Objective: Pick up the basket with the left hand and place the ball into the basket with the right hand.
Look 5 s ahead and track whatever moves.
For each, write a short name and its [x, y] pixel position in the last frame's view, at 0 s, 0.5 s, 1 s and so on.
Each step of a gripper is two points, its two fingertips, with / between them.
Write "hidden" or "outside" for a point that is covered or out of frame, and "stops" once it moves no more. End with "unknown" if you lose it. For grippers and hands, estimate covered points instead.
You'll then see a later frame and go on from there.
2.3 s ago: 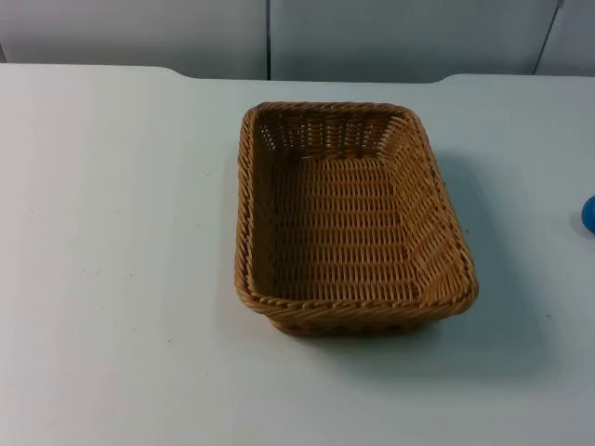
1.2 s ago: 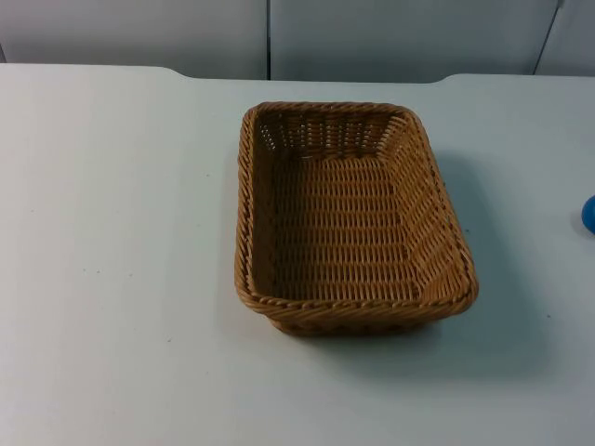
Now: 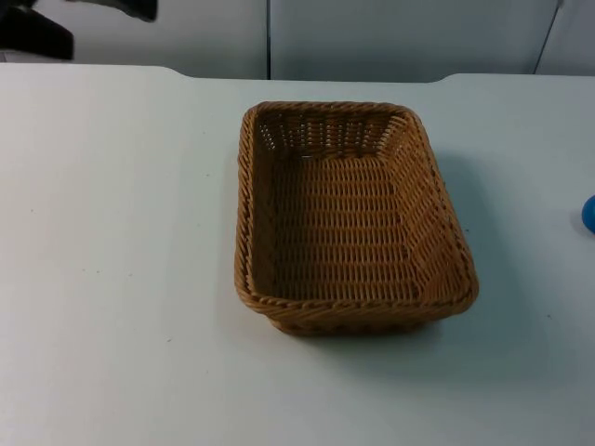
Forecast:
brown wicker basket: [351, 221] [351, 221] [351, 221] [351, 221] [345, 223] [342, 229] [332, 186] [276, 200] [243, 200] [230, 210] [226, 215]
left gripper: [72, 50]/[154, 15] [177, 155]/[251, 128] [208, 207]/[280, 185] [228, 215]/[282, 204] [245, 219]/[280, 220] [248, 218]/[278, 219] [234, 179]/[266, 181] [171, 198]/[206, 197] [128, 200]/[168, 195] [108, 204]/[153, 201] [104, 207]/[150, 205]

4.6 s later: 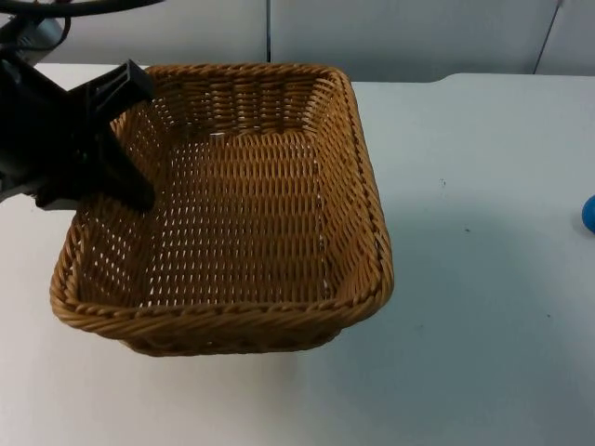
brown wicker basket: [228, 213] [226, 216] [222, 218] [219, 219] stops
right gripper: outside outside outside outside [567, 190]/[593, 203] [565, 225]/[593, 234] outside outside outside outside outside

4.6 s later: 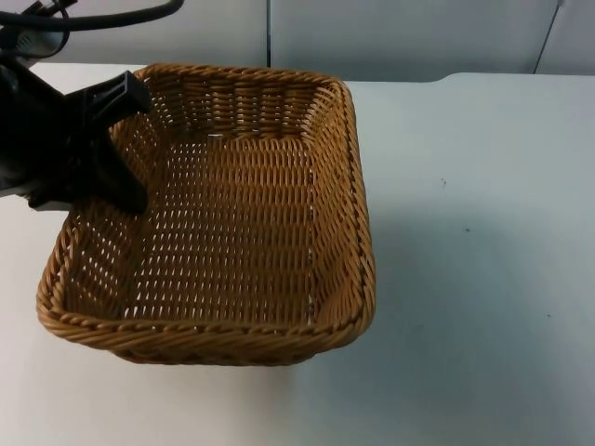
brown wicker basket: [215, 218] [216, 217] [218, 216] [219, 216] [220, 216] [221, 216] [264, 226] [303, 235] [326, 242] [338, 264] [342, 267]
blue ball: hidden hidden [286, 124] [275, 142] [263, 161] [251, 180] [286, 193] [317, 204] [335, 213] [345, 235] [350, 238]
left gripper: [99, 208]/[144, 206] [99, 208]/[145, 206] [100, 207]/[146, 205] [101, 207]/[147, 205] [102, 207]/[148, 205] [103, 206]/[149, 204] [146, 218]/[188, 215] [187, 228]/[225, 225] [216, 238]/[250, 236] [230, 266]/[269, 259] [227, 281]/[301, 251]
right gripper: outside outside [255, 141]/[297, 139] [238, 159]/[292, 155] [222, 176]/[286, 170] [205, 193]/[281, 186] outside outside outside outside outside

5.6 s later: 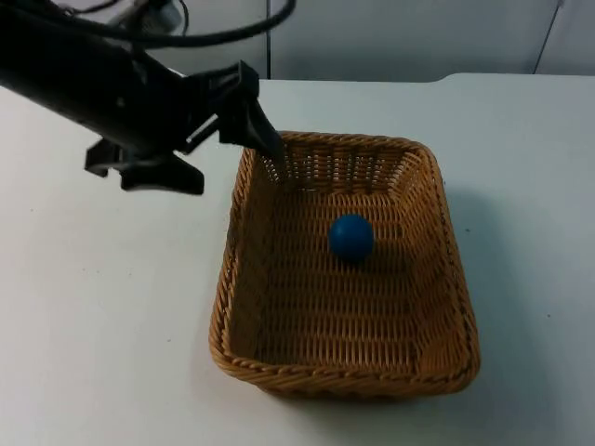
left gripper: [202, 186]/[282, 155] [115, 85]/[203, 71] outside outside outside outside outside outside outside outside outside

